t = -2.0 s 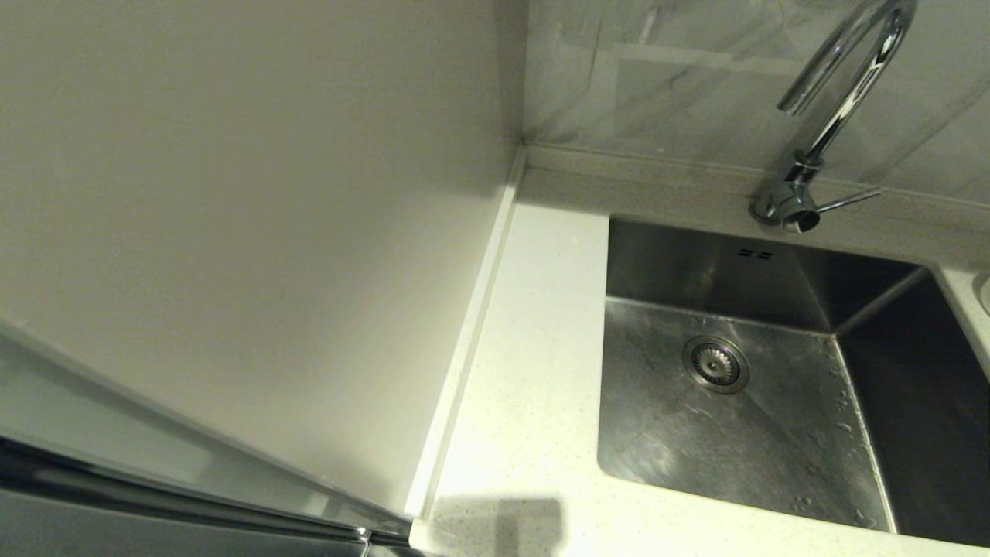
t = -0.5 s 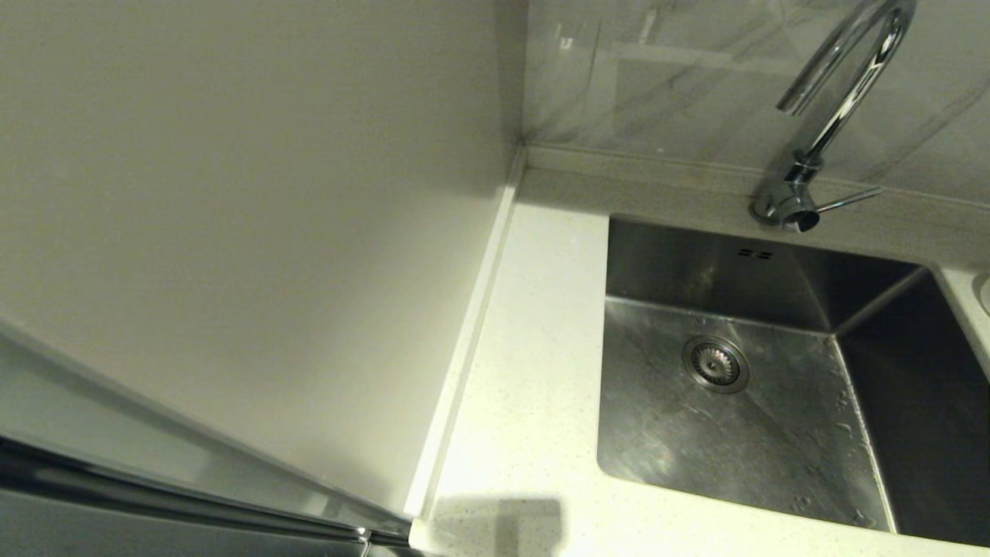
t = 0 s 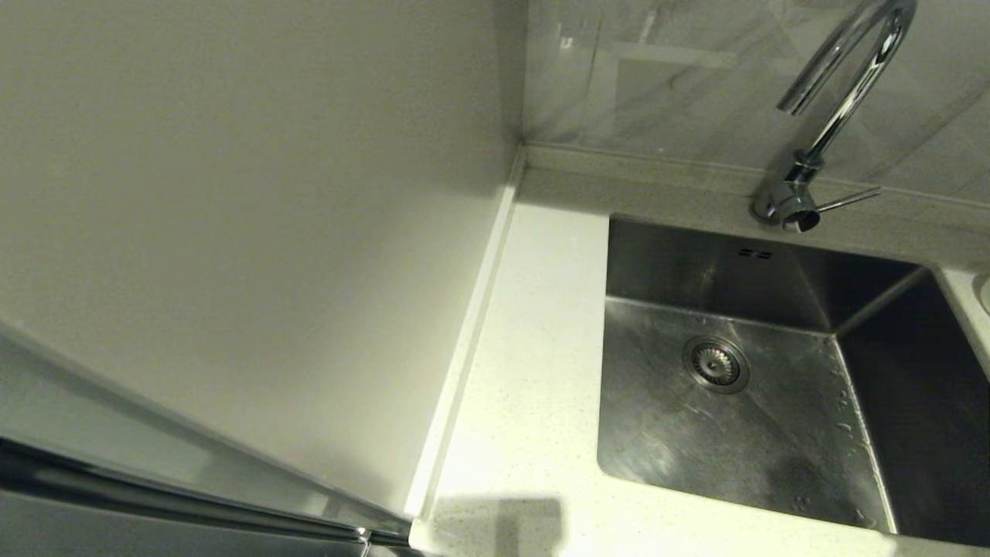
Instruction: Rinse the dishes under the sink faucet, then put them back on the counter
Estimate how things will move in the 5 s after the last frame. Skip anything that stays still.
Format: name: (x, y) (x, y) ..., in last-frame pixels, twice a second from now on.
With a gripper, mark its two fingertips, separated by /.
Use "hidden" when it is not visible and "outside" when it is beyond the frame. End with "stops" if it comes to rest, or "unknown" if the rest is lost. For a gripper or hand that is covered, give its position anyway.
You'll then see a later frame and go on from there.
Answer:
robot's right gripper: outside outside outside outside outside outside outside (988, 311)/outside outside outside outside

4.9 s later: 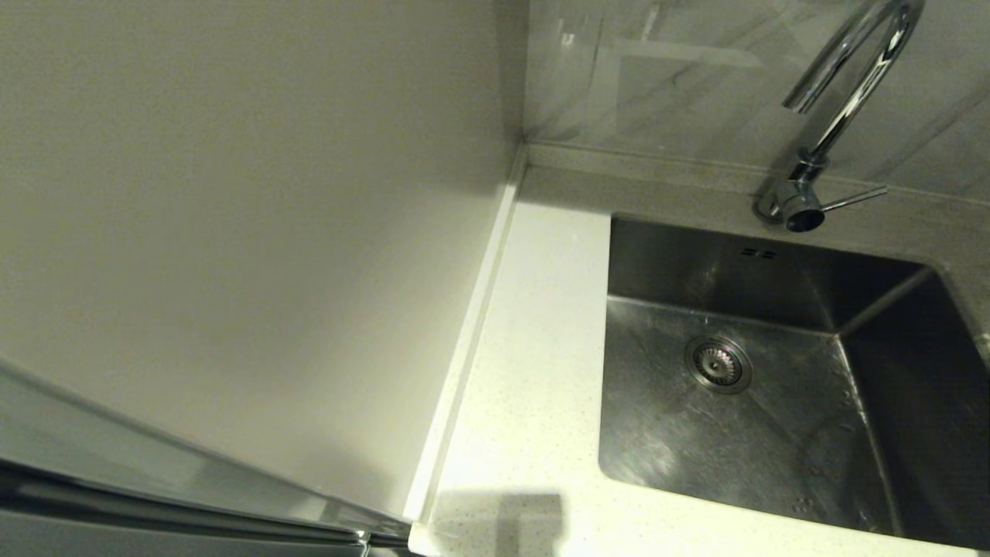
white bowl: hidden (988, 328) (939, 390) (871, 409) (839, 401) (806, 387) (792, 371) (802, 361) (796, 358) stops
robot's right gripper: outside (971, 316)/(973, 316) (897, 383)/(899, 382) (833, 416)/(836, 415) (793, 413)/(795, 412) (763, 390)/(766, 389) (742, 381)/(745, 381) (757, 364)/(760, 363) (752, 367)/(754, 367) (747, 376)/(761, 376) (738, 373)/(781, 373)

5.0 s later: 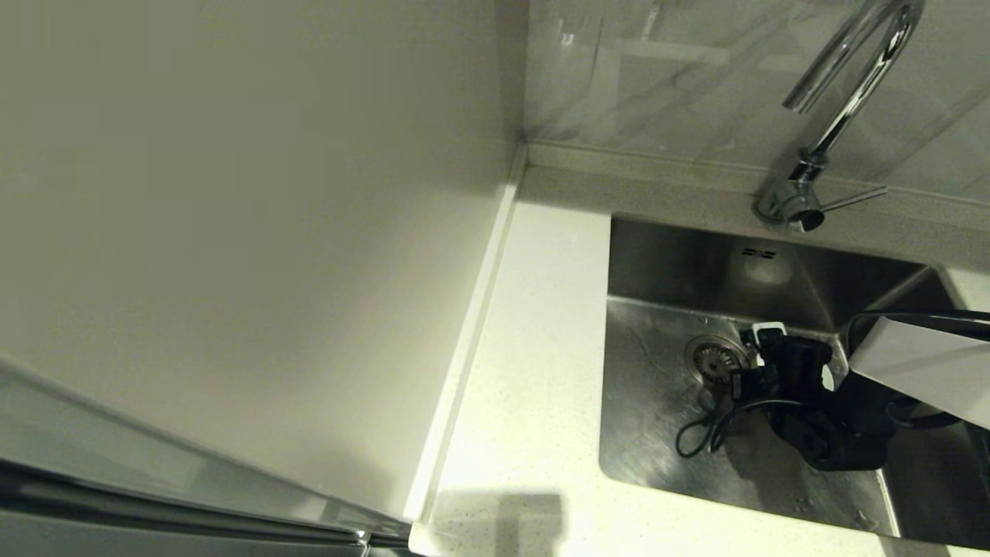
robot's right gripper: (738, 373)/(781, 373) (759, 360)/(815, 363) (772, 349)/(833, 357) (769, 329)/(829, 336) (771, 329)/(832, 337) (786, 321)/(852, 331) (823, 328)/(901, 340) (981, 320)/outside outside outside outside

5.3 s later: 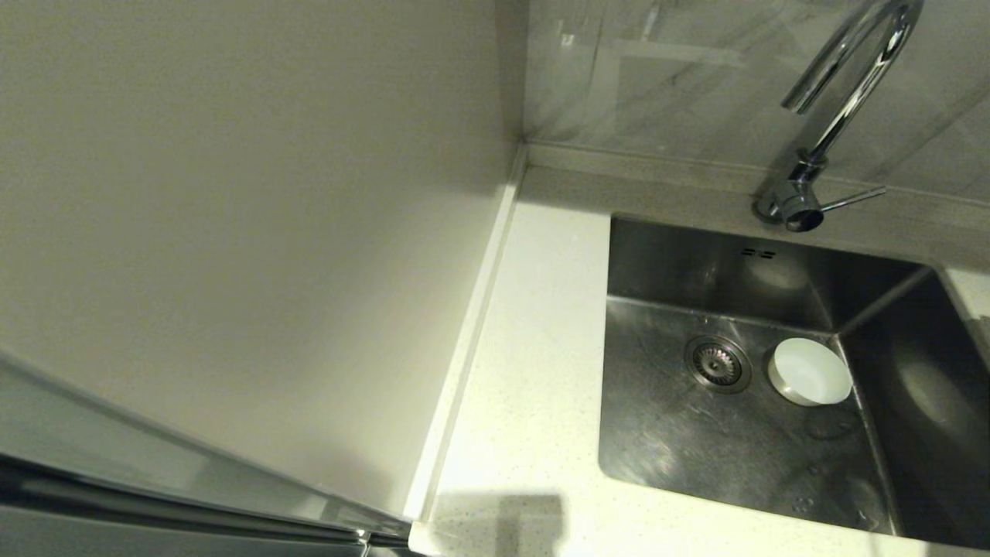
light blue bowl: hidden hidden hidden hidden hidden hidden hidden (988, 331) (935, 338) (833, 355) (758, 363)
robot's right gripper: outside outside outside outside outside outside outside outside (901, 349)/(903, 348) (788, 372)/(789, 371) (718, 388)/(719, 387)

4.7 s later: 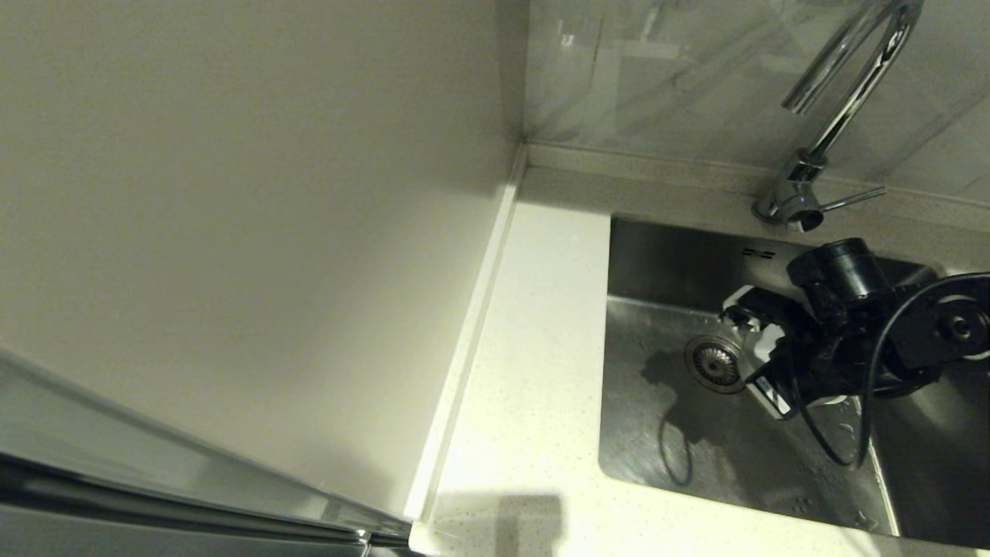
light blue bowl: (797, 362) (739, 363) (710, 367) stops
robot's right gripper: (757, 384)/(758, 383) (703, 386)/(704, 385) (676, 382)/(682, 377) (667, 378)/(695, 355) (817, 332)/(878, 308) outside outside outside outside outside outside

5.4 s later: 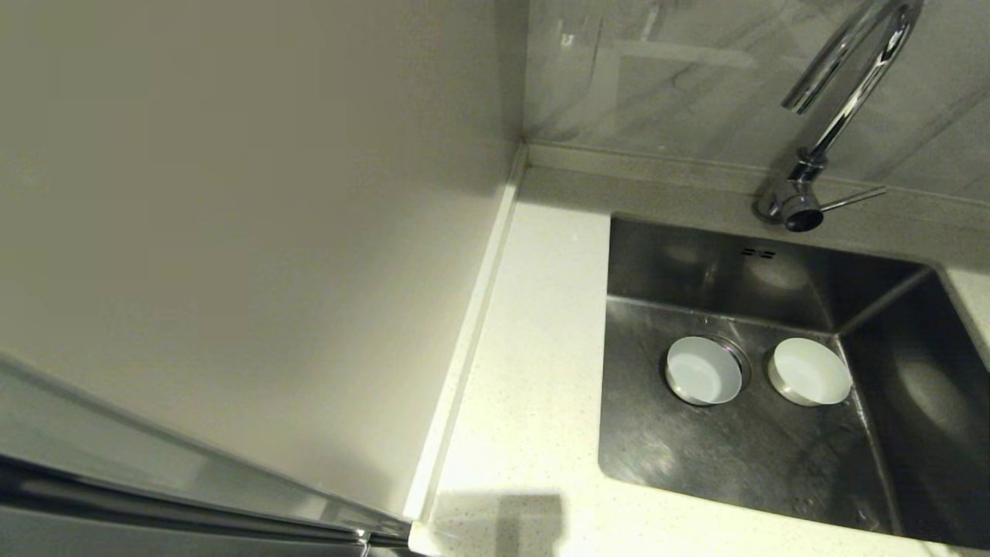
pink bowl: hidden (988, 415) (926, 419) (844, 420) (805, 423) (782, 430) stops
robot's right gripper: outside outside (880, 423)/(882, 422) (800, 431)/(802, 431) (769, 436)/(770, 436) (749, 440)/(758, 437) (739, 431)/(781, 420) (819, 389)/(891, 379) (948, 321)/outside (982, 195)/(985, 195) (931, 166)/(933, 166)

